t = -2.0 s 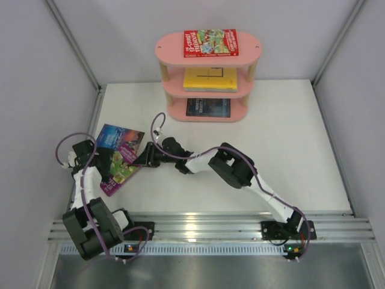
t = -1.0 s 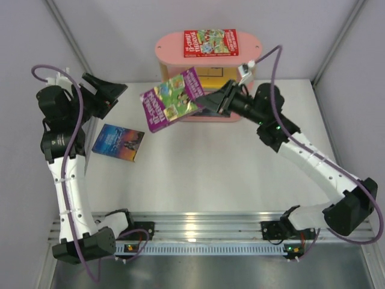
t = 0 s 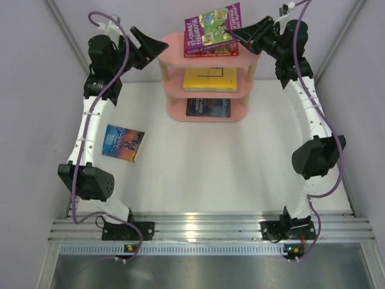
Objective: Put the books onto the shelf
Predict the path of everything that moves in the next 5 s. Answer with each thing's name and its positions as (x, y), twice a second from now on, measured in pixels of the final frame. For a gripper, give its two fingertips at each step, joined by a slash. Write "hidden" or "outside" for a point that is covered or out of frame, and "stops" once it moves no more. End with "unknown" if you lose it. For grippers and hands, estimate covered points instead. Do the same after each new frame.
purple book: (213, 28) (213, 32) (215, 34) (218, 35) (217, 35) (214, 35) stops
robot's left gripper: (156, 53)/(166, 44) (171, 47)/(181, 39) (173, 47)/(183, 39) (174, 47)/(185, 39) (178, 46)/(188, 39) (179, 46)/(189, 39) (180, 46)/(190, 39) stops
robot's right gripper: (233, 32)/(234, 35) (233, 36)/(233, 38) (234, 33)/(239, 41) (240, 33)/(248, 42) (241, 37)/(245, 41) (238, 40)/(240, 42) stops

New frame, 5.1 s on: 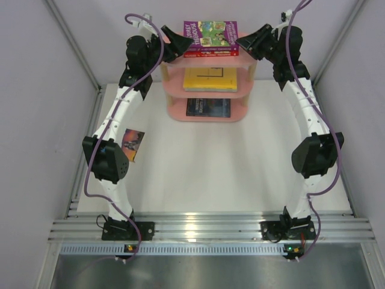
blue and orange book: (119, 143) (119, 143) (119, 143) (119, 143) (119, 143) (119, 143) (120, 143) (127, 143) (132, 144) (132, 144) (147, 149)
robot's left gripper: (182, 46)/(192, 39) (182, 46)/(193, 40) (177, 49)/(189, 41) (146, 59)/(158, 48) (91, 132)/(96, 114) (90, 147)/(99, 134) (95, 150)/(104, 139) (110, 154)/(119, 144) (107, 141)/(118, 131) (99, 131)/(103, 127) (118, 145)/(119, 144)
robot's right gripper: (236, 41)/(238, 43) (235, 41)/(239, 45) (237, 41)/(241, 45) (243, 36)/(251, 44) (216, 90)/(226, 95) (159, 140)/(171, 143) (141, 146)/(152, 149) (147, 146)/(148, 146) (177, 154)/(177, 154) (195, 155)/(197, 155) (201, 152)/(206, 153)

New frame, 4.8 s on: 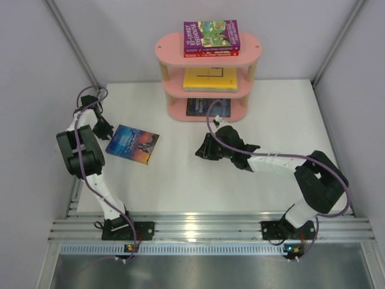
blue and orange book: (132, 144) (176, 158) (180, 158) (187, 161) (194, 164) (196, 163) (197, 162) (196, 162) (196, 161) (195, 151) (191, 141)
robot's left gripper: (110, 139)/(111, 138) (145, 162)/(147, 161) (150, 153)/(160, 149) (165, 154)/(174, 152) (176, 164)/(186, 161) (182, 161)/(185, 160) (181, 161)/(184, 160) (181, 161)/(183, 159) (167, 159)/(178, 152) (159, 157)/(173, 147) (166, 165)/(174, 151)
robot's right gripper: (197, 153)/(201, 153) (215, 159)/(222, 160) (219, 164)/(232, 170) (203, 158)/(213, 165) (207, 158)/(219, 163) (209, 164)/(222, 170) (202, 159)/(212, 167) (204, 165)/(207, 168) (204, 165)/(205, 168) (202, 155)/(203, 157) (196, 144)/(197, 146)

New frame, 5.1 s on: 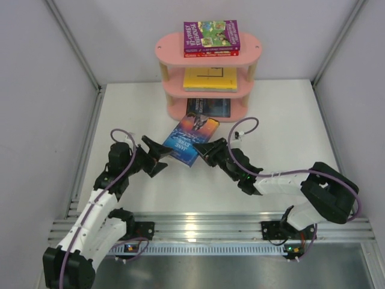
blue and orange book: (191, 139) (190, 139) (191, 137) (196, 143) (202, 146) (204, 137) (205, 129) (208, 123) (205, 115) (214, 109) (216, 105)
robot's left gripper: (167, 164)/(174, 150) (170, 162)/(174, 147) (171, 162)/(174, 147) (175, 153)/(175, 150) (180, 150)/(181, 147) (185, 132)/(187, 129) (183, 131)/(185, 128) (186, 125)/(188, 122) (184, 117)/(186, 113) (175, 113)/(177, 106) (166, 120)/(169, 113)
robot's right gripper: (194, 144)/(195, 146) (193, 144)/(195, 146) (193, 142)/(194, 145) (198, 148)/(199, 151) (205, 149)/(211, 156) (215, 138)/(216, 140) (210, 135)/(211, 138) (213, 129)/(214, 132) (212, 118)/(212, 120) (219, 112)/(219, 115) (218, 108)/(218, 110)

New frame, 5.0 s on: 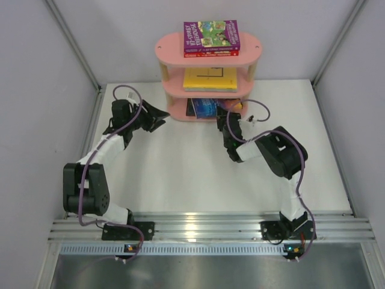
blue and orange book: (217, 105) (212, 104) (210, 104) stops
robot's left gripper: (165, 121)/(168, 114) (159, 138)/(164, 131) (159, 141)/(163, 134) stops
robot's right gripper: (218, 107)/(218, 110) (211, 107)/(211, 109) (208, 108)/(209, 111) (208, 108)/(208, 110) (206, 107)/(207, 114) (202, 108)/(204, 117) (198, 108)/(201, 117) (199, 112)/(200, 116) stops

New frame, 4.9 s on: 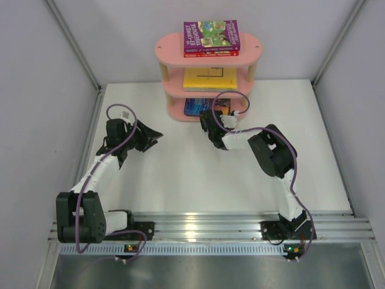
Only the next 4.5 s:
robot's right gripper: (201, 112)/(202, 115) (202, 110)/(203, 113) (205, 111)/(206, 115) (209, 112)/(209, 115) (211, 111)/(211, 115) (212, 112)/(213, 115) (213, 111)/(214, 114) (213, 111)/(214, 114) (214, 108)/(215, 113) (221, 116)/(223, 123)

